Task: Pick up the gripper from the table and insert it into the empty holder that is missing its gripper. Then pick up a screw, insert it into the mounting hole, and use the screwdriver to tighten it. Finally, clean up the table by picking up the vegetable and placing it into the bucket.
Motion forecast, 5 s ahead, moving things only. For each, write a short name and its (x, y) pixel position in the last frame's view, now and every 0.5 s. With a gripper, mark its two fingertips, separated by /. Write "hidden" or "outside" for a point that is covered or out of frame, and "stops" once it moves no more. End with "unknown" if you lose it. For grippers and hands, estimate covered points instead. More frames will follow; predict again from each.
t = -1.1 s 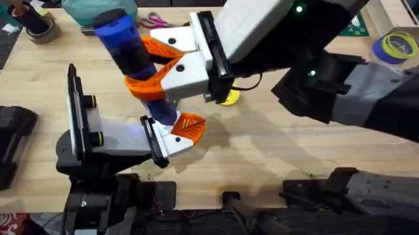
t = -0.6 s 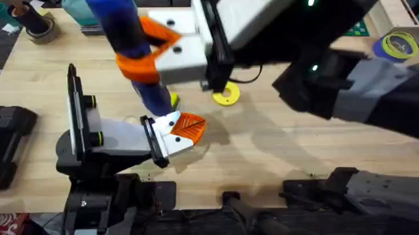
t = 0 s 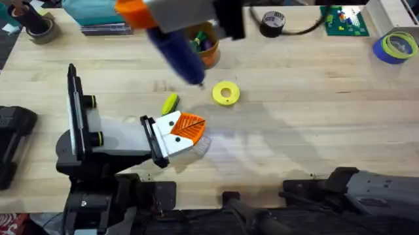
blue electric screwdriver: (155, 23) (243, 27) (287, 52) (293, 87) (299, 92) stops
left gripper: (205, 119)/(206, 121) (205, 119)/(206, 121) (205, 119)/(206, 121) (205, 119)/(206, 121) (204, 117)/(207, 124) (197, 103)/(215, 140) (185, 88)/(209, 117) (162, 77)/(188, 95) (143, 73)/(172, 85) (147, 89)/(178, 103) (152, 101)/(184, 113)
right gripper: (118, 9)/(133, 0) (213, 21)/(227, 4) (266, 57)/(276, 41) (280, 92)/(287, 78) (282, 100)/(291, 83) (279, 103)/(295, 73) (287, 48)/(312, 20) (310, 53)/(351, 35) (316, 67)/(364, 54) (308, 78)/(354, 64) (308, 80)/(353, 64)

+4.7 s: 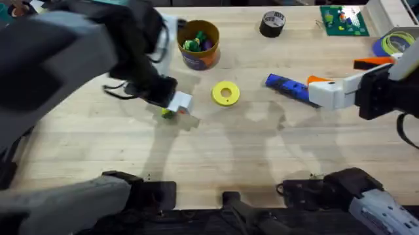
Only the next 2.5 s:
yellow and green toy corn: (170, 105) (170, 105) (167, 95) (173, 45) (185, 20) (196, 29)
left gripper: (152, 99)/(184, 112) (152, 102)/(184, 113) (158, 93)/(176, 100) (166, 44)/(180, 48) (177, 19)/(192, 23) (189, 28)/(204, 32)

